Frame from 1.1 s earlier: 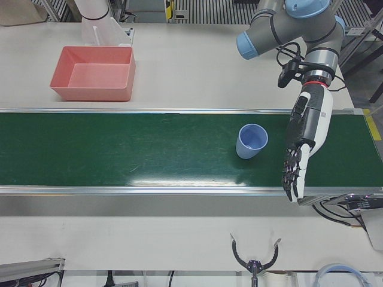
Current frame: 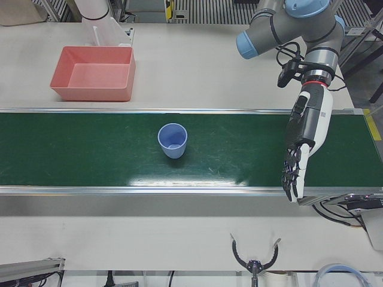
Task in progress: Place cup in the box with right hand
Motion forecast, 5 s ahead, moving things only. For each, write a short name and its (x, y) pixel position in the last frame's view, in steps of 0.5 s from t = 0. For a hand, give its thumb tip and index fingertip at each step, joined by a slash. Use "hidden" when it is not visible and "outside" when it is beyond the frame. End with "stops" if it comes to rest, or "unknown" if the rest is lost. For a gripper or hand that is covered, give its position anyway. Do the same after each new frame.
blue plastic cup: (173, 141) (136, 141) (100, 141) (64, 140) (29, 140) (7, 140) hidden hidden hidden hidden hidden

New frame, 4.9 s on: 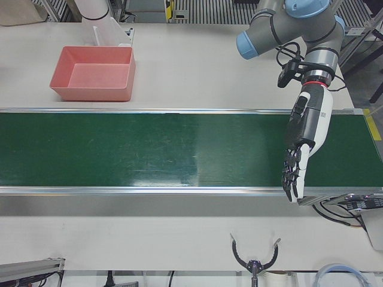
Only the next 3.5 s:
blue plastic cup: hidden hidden hidden (59, 53) (68, 65) (75, 69) (79, 67) (83, 65)
left robot hand: outside outside outside (66, 42)/(69, 61) (65, 34)/(70, 62) outside outside outside

